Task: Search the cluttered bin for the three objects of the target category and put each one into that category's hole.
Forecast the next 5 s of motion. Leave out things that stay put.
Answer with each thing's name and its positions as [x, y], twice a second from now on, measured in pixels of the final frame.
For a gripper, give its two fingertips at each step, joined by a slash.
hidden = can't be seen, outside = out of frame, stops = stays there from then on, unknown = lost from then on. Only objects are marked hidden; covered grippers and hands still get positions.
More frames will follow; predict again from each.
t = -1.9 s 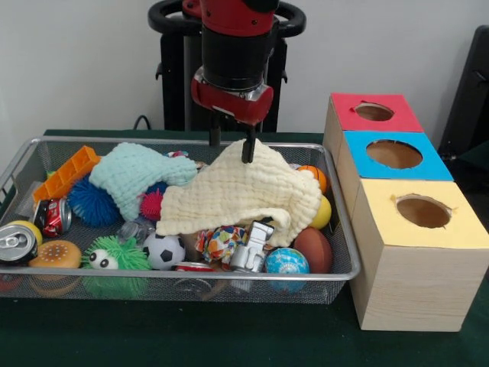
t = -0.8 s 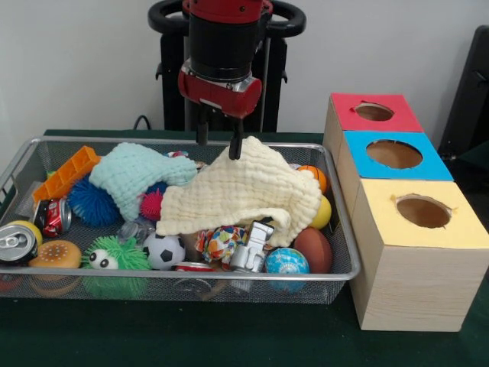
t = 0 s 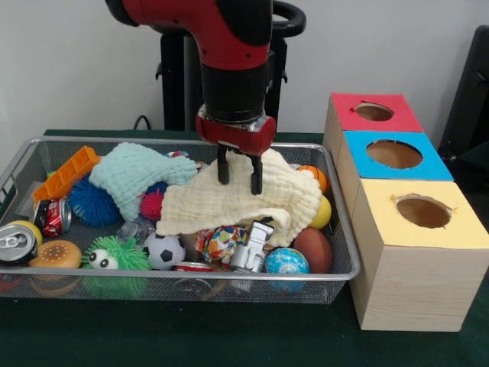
cream cloth: [243, 196] [244, 196] [244, 197] [241, 197] [239, 194] [218, 179] [165, 173] [116, 157] [81, 143] [55, 165] [59, 172]
mint green cloth: [136, 174] [136, 174] [136, 174] [136, 174] [136, 174] [132, 176] [118, 180] [109, 183] [112, 177] [120, 177] [123, 176]
orange plastic brick: [66, 175] [66, 175] [66, 175] [66, 175] [66, 175] [66, 175] [63, 176] [53, 175] [51, 182] [59, 188] [64, 190]
gripper: [249, 189]/[225, 182] [264, 188]/[241, 182] [261, 192]/[239, 186] [244, 190]/[244, 190] [242, 183]/[242, 183] [201, 153]/[201, 153] [135, 143]/[135, 143] [82, 140]/[82, 140] [47, 153]/[47, 153] [40, 172]/[40, 172] [38, 178]/[38, 178]

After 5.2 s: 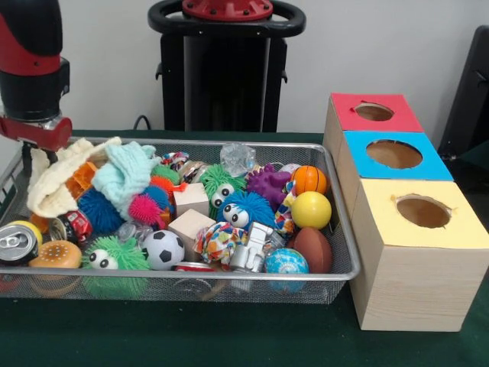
cream cloth: [61, 176] [57, 179] [55, 179] stops
clear plastic bottle: [238, 161] [238, 161] [238, 161] [238, 161] [238, 161] [253, 154] [272, 155] [277, 159] [270, 161] [265, 173] [267, 173]
gripper: [44, 181]/[36, 179] [53, 176]/[31, 170] [85, 156]/[58, 149] [147, 153]/[119, 148] [194, 160]/[169, 156] [229, 153]/[206, 150] [252, 149]/[229, 145] [257, 160]/[235, 155] [240, 173]/[218, 167] [240, 187]/[218, 181] [248, 187]/[229, 182]

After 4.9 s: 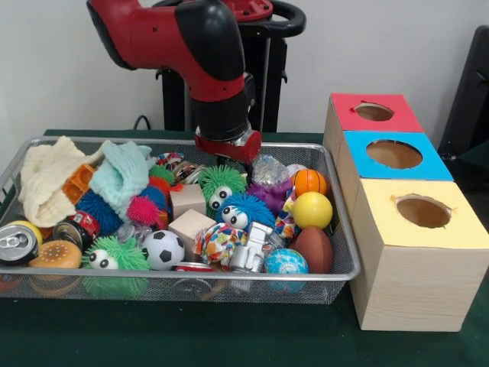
clear plastic bottle: [267, 173] [267, 175] [268, 177] [266, 174] [255, 165] [219, 186] [166, 214] [98, 225] [79, 238] stops
gripper: [248, 187]/[228, 182] [249, 188]/[240, 186] [247, 187]/[247, 187] [239, 180]/[239, 180] [226, 167]/[226, 167] [185, 183]/[185, 183] [118, 214]/[118, 214] [64, 213]/[40, 200] [100, 165]/[76, 151] [161, 149]/[136, 139] [202, 159]/[179, 151]

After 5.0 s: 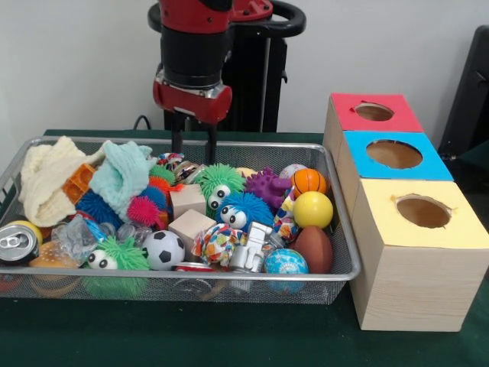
cream cloth: [52, 180] [52, 180] [52, 180] [52, 180] [50, 180] [43, 179] [37, 176] stops
green puffer ball with eyes: [219, 188] [219, 189] [221, 192] [218, 194] [209, 193] [186, 195] [168, 202] [175, 204] [194, 205] stops
mint green cloth: [121, 176] [121, 176] [121, 176] [120, 176] [116, 175] [103, 174] [92, 175] [99, 178] [112, 180] stops
orange plastic brick: [66, 198] [66, 198] [66, 198] [65, 198] [62, 196] [51, 193] [39, 190] [40, 190] [45, 193] stops
wooden cube: [187, 203] [187, 203] [187, 203] [184, 205] [176, 209] [151, 218] [129, 226] [135, 226] [149, 225] stops
gripper: [202, 159]/[179, 151] [237, 178]/[214, 172] [240, 195]/[217, 189] [228, 198]/[210, 192] [206, 193]/[206, 193] [169, 188]/[169, 188] [142, 212]/[139, 211] [161, 196]/[137, 189] [155, 174]/[130, 166] [148, 166]/[122, 158] [150, 167]/[124, 159]

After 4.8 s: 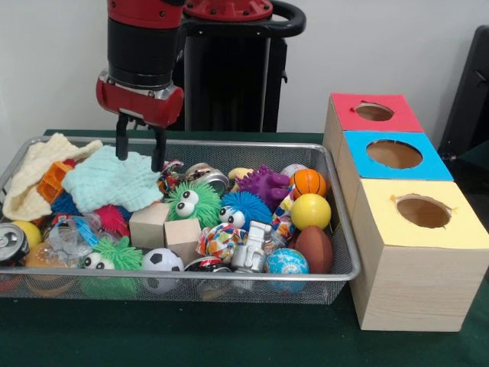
gripper: [148, 166]/[122, 158] [160, 171]/[134, 164] [166, 174]/[141, 167] [171, 168]/[147, 161] [177, 164]/[153, 157] [183, 161]/[159, 154] [198, 159]/[175, 153] [236, 150]/[212, 146] [276, 157]/[253, 155] [280, 177]/[257, 175] [254, 183]/[231, 179]

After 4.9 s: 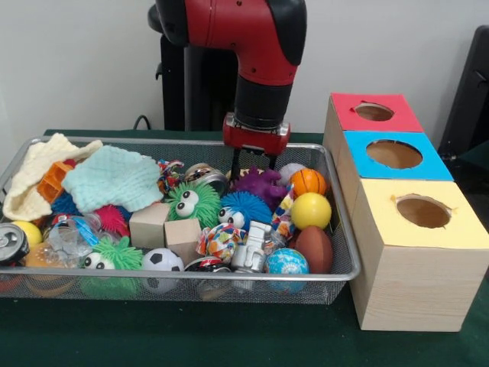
purple spiky toy: [260, 187] [258, 185] [255, 187] [253, 187] [251, 188] [248, 189] [245, 188] [243, 182] [235, 181] [227, 184] [225, 184]
small yellow plush toy: [244, 179] [244, 179] [244, 180] [244, 180] [244, 180] [244, 180] [243, 178] [239, 168] [229, 163] [219, 164] [219, 160]
gripper: [258, 183]/[235, 180] [254, 184]/[231, 180] [252, 189]/[230, 185] [252, 187]/[230, 182] [249, 188]/[228, 182] [238, 190]/[234, 189] [236, 187]/[236, 187] [234, 174]/[234, 174] [220, 173]/[219, 173] [211, 177]/[211, 177] [211, 172]/[211, 172]

